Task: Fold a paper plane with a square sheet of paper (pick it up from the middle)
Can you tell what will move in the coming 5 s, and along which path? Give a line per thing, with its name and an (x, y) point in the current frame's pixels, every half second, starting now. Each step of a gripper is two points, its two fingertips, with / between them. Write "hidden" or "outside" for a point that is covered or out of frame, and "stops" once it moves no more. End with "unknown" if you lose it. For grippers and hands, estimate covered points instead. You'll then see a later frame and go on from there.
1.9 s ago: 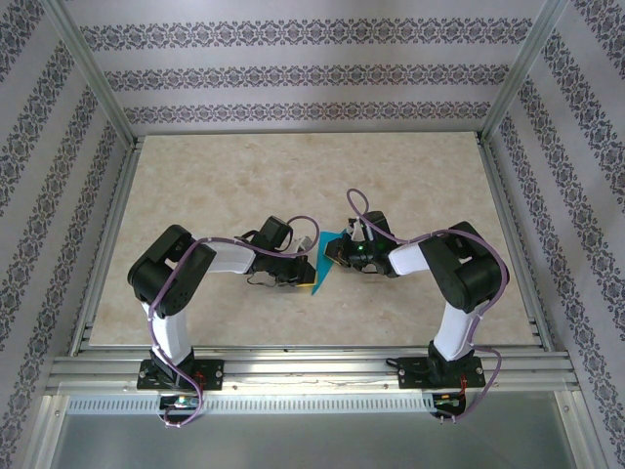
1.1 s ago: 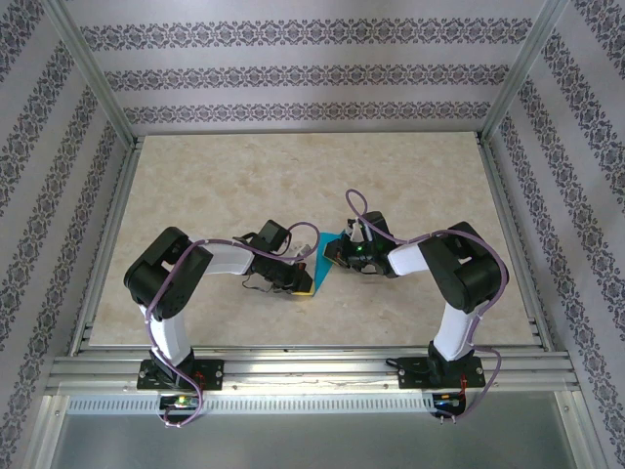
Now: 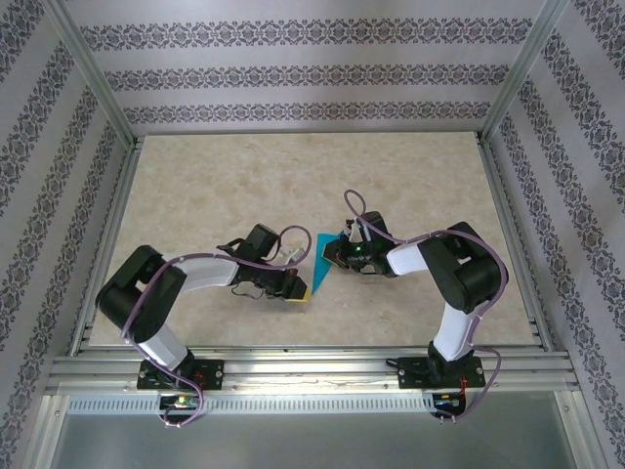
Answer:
robot's left gripper: (308, 299)/(309, 299) (330, 269)/(330, 269) (328, 274)/(328, 274) (323, 280)/(323, 280) (321, 287)/(321, 287) stops
robot's right gripper: (323, 254)/(324, 255) (322, 255)/(324, 256) (322, 255)/(323, 255) (322, 255)/(323, 256) (323, 250)/(325, 252) (323, 265)/(324, 265) (325, 267)/(326, 267) (338, 251)/(339, 251) (350, 239)/(352, 240) (339, 239)/(340, 239) (326, 264)/(327, 264)

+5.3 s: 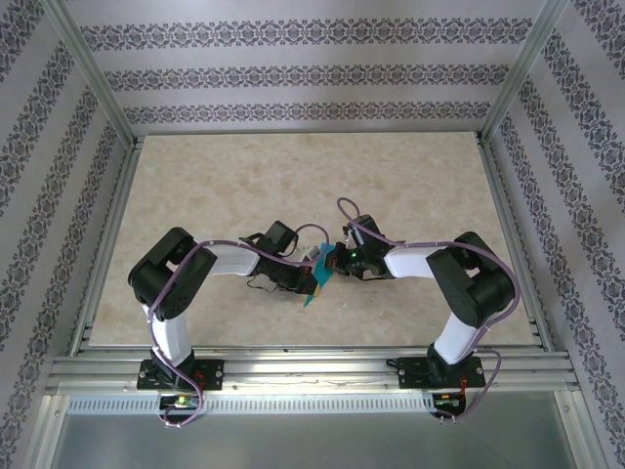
blue folded paper plane: (323, 268) (323, 268) (323, 268) (324, 267) (324, 266) (321, 267) (318, 269) (317, 270) (318, 270) (320, 264) (314, 254)
robot's left gripper: (317, 294)/(317, 294) (304, 306)/(305, 306) (306, 295)/(307, 295) (318, 287)/(319, 287) (317, 288)/(318, 288) (310, 285)/(314, 285) (298, 273)/(305, 271) (300, 281)/(308, 279) (307, 281)/(312, 281) (311, 282)/(314, 282) (307, 257)/(308, 257)
robot's right gripper: (327, 264)/(327, 264) (326, 265)/(326, 265) (326, 264)/(326, 264) (325, 262)/(325, 262) (344, 250)/(344, 250) (344, 234)/(347, 236) (329, 270)/(335, 273) (329, 270)/(335, 273) (328, 270)/(334, 274) (329, 273)/(335, 276) (330, 262)/(339, 267)

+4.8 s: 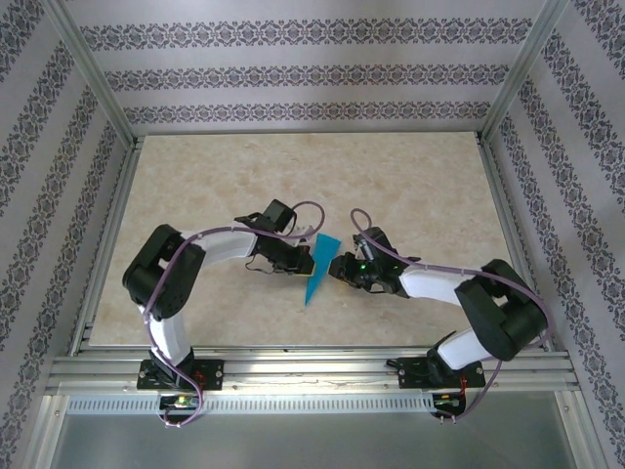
blue folded paper plane: (321, 261) (303, 243) (302, 247) (298, 256) (298, 256) (299, 257) (296, 254) (295, 252) (298, 250) stops
robot's left gripper: (313, 274)/(313, 274) (295, 255)/(296, 255) (293, 258)/(294, 259) (293, 268)/(297, 268) (295, 270)/(298, 270) (296, 268)/(297, 268) (289, 262)/(291, 262) (289, 261)/(293, 262) (291, 260)/(295, 260) (291, 257)/(302, 257) (286, 254)/(299, 254)
robot's right gripper: (330, 271)/(336, 274) (320, 255)/(330, 261) (304, 256)/(307, 258) (301, 262)/(302, 262) (303, 264)/(304, 265) (306, 260)/(311, 264) (337, 253)/(344, 258) (341, 259)/(348, 264) (340, 262)/(348, 268) (347, 261)/(354, 266) (361, 257)/(369, 263)

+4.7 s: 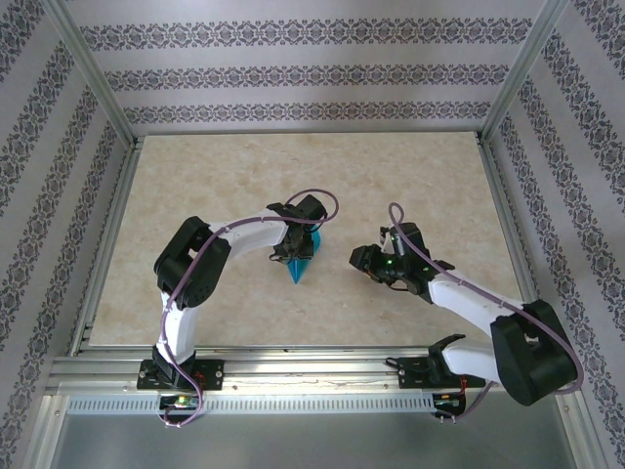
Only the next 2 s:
robot's left gripper: (290, 256)/(302, 256) (282, 253)/(299, 252) (239, 221)/(275, 219) (172, 237)/(206, 234) (180, 225)/(214, 223)
robot's right gripper: (350, 259)/(357, 265) (372, 251)/(383, 257) (415, 223)/(450, 230) (401, 215)/(434, 214) (404, 210)/(438, 210)

